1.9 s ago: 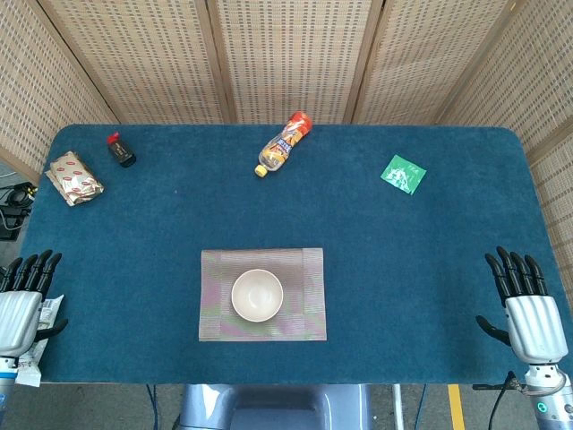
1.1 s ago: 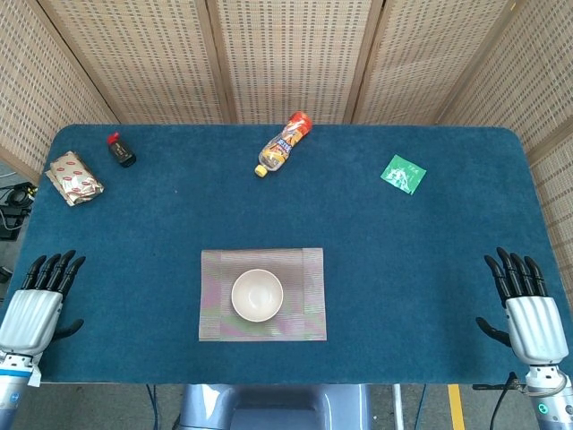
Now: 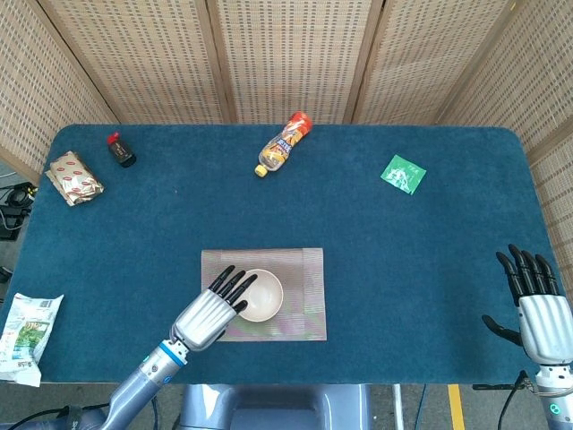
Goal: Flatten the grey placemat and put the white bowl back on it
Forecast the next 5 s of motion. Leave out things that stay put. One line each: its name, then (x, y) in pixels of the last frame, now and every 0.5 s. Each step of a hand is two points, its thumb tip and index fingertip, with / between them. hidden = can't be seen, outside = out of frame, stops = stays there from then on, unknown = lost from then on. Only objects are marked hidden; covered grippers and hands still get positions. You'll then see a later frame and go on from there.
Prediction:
white bowl: (257, 296) (257, 296) (259, 293) (229, 277) (180, 263) (110, 264) stops
left robot hand: (224, 333)/(246, 303) (244, 320)/(261, 301) (244, 315)/(261, 297) (216, 299)/(231, 282) (170, 286)/(182, 268) (105, 291)/(111, 269) (107, 293)/(117, 262) (95, 287)/(105, 236) (148, 312)/(162, 276) (198, 340)/(218, 314) (198, 339)/(217, 313)

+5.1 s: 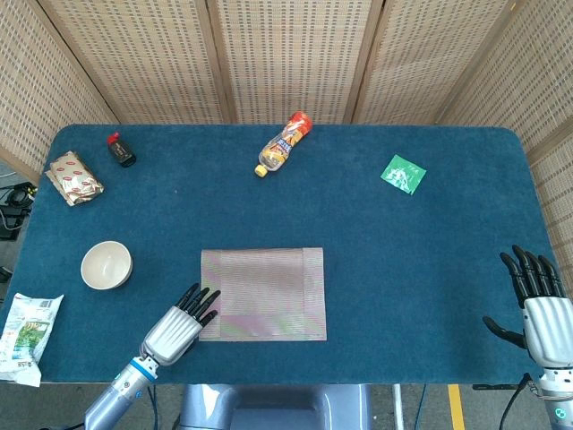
left robot hand: (198, 339)/(217, 313) (200, 334)/(219, 306) (205, 334)/(223, 310) (208, 333)/(225, 311) (213, 333)/(230, 311) (217, 335)/(235, 315) (216, 331)/(233, 309) (218, 331)/(230, 314) (216, 328)/(227, 313) (204, 300)/(214, 281) (198, 256)/(205, 236)

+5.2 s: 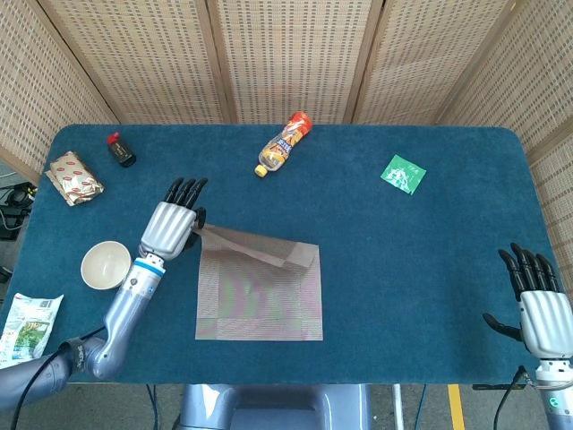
grey placemat: (258, 286) (256, 279) (258, 269) (260, 259) stops
left robot hand: (196, 234)/(202, 214) (195, 203)/(201, 187) (204, 204)/(209, 181) (207, 206)/(212, 169) (195, 209)/(203, 155) (169, 240)/(175, 184) (113, 300)/(113, 239) (96, 314)/(93, 255) (93, 312)/(89, 253) (91, 309)/(85, 250) (90, 308)/(83, 248)
right robot hand: (484, 314)/(500, 251) (485, 311)/(500, 247) (483, 309)/(496, 247) (480, 309)/(491, 247) (475, 312)/(484, 250) (464, 318)/(468, 256) (446, 328)/(441, 268) (393, 343)/(378, 286) (341, 352)/(320, 300) (323, 350)/(304, 298) (316, 344)/(300, 293)

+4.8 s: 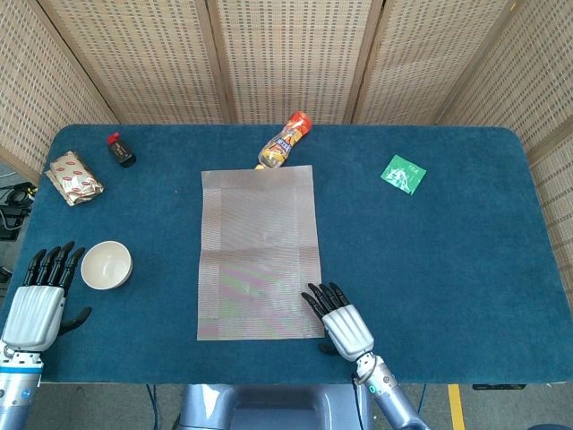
grey placemat: (260, 254) (260, 254) (258, 252) (258, 252) (258, 252) (258, 253) (271, 269) (298, 284) (321, 282) (325, 276) (325, 276)
right robot hand: (319, 346)/(303, 294) (312, 342)/(295, 293) (304, 330)/(288, 292) (308, 329)/(298, 304) (306, 326)/(301, 311) (307, 326)/(305, 317) (334, 334)/(330, 324) (382, 325)/(377, 315) (415, 288)/(409, 278) (416, 260)/(410, 247) (429, 270)/(431, 230)

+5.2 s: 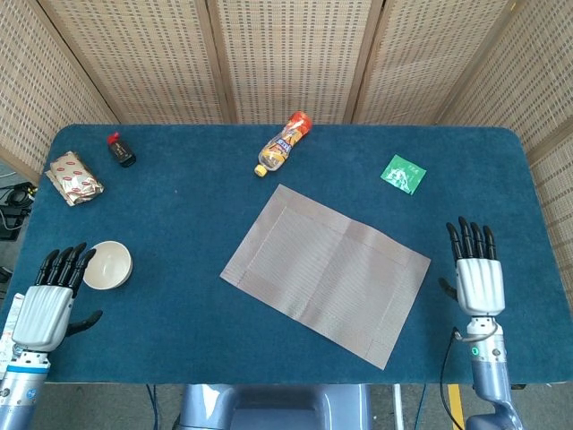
grey placemat: (326, 276) (326, 276) (326, 276) (326, 276) (326, 276) (327, 276) (329, 276) (326, 276) (313, 277) (292, 286) (295, 298)
left robot hand: (101, 312)/(95, 250) (127, 305)/(133, 244) (173, 286)/(187, 241) (201, 280)/(219, 242) (215, 277)/(232, 247) (229, 275)/(245, 250) (240, 275)/(255, 253) (237, 273)/(249, 255) (222, 278)/(233, 262) (205, 305)/(215, 289) (218, 343)/(231, 328)
right robot hand: (441, 280)/(449, 224) (454, 305)/(468, 248) (461, 310)/(480, 251) (463, 308)/(485, 249) (467, 305)/(491, 246) (468, 305)/(493, 245) (468, 305)/(492, 246) (464, 306)/(487, 247) (459, 311)/(478, 251) (454, 315)/(471, 256) (455, 315)/(475, 256)

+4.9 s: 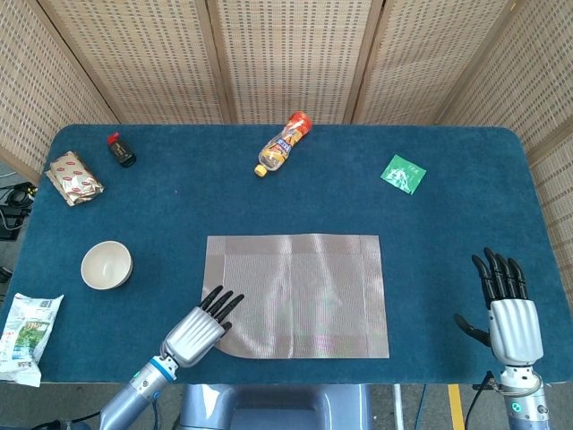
white bowl: (107, 265) (107, 265) (107, 265) (107, 265) (107, 265) (107, 265) (107, 265) (114, 263) (162, 268) (231, 282) (278, 303)
left robot hand: (218, 340)/(230, 325) (217, 350)/(239, 327) (206, 353)/(240, 314) (169, 339)/(193, 298) (114, 306)/(123, 274) (96, 294)/(99, 271) (98, 293)/(101, 276) (111, 290)/(113, 279) (153, 296)/(157, 286) (217, 309)/(223, 298) (261, 327)/(270, 315)
right robot hand: (455, 315)/(474, 256) (455, 315)/(475, 257) (452, 318)/(470, 259) (450, 322)/(465, 263) (447, 324)/(460, 265) (446, 324)/(459, 265) (446, 324)/(459, 265) (446, 324)/(459, 265) (448, 324)/(462, 265) (450, 324)/(466, 264) (455, 323)/(475, 262)

